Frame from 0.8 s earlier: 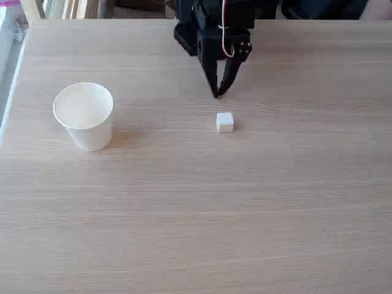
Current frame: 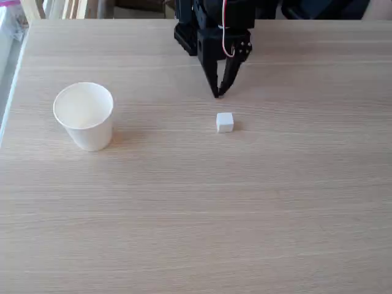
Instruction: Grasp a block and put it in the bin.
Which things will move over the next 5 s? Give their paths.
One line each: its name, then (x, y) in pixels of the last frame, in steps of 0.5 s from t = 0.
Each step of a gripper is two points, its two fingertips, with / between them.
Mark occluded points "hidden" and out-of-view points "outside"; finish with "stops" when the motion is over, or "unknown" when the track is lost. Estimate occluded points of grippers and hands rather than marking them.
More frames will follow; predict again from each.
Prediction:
white cube: (225, 123) (225, 123) (225, 123) (225, 123) (225, 123) (225, 123) (224, 123) (224, 123) (223, 124) (220, 122) (215, 119)
gripper: (218, 95)/(218, 95) (219, 95)/(219, 95) (220, 95)/(220, 94) (222, 99)/(222, 99) (219, 105)/(237, 102) (218, 113)/(242, 108) (215, 120)/(239, 116) (215, 125)/(238, 120) (215, 127)/(234, 123) (214, 127)/(224, 125) (212, 128)/(222, 127)

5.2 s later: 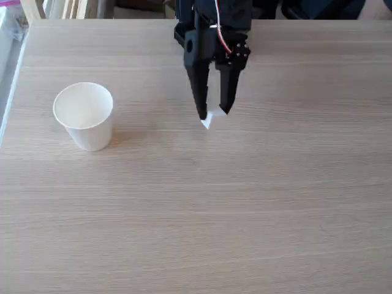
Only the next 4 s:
white cube: (213, 118) (129, 104) (86, 98) hidden hidden hidden hidden hidden hidden
gripper: (206, 122)/(217, 122) (122, 107)/(135, 112) (74, 93)/(85, 100) (74, 97)/(92, 107) (79, 99)/(90, 105) (211, 100)/(211, 100) (224, 98)/(224, 98) (220, 95)/(220, 95) (219, 95)/(219, 95)

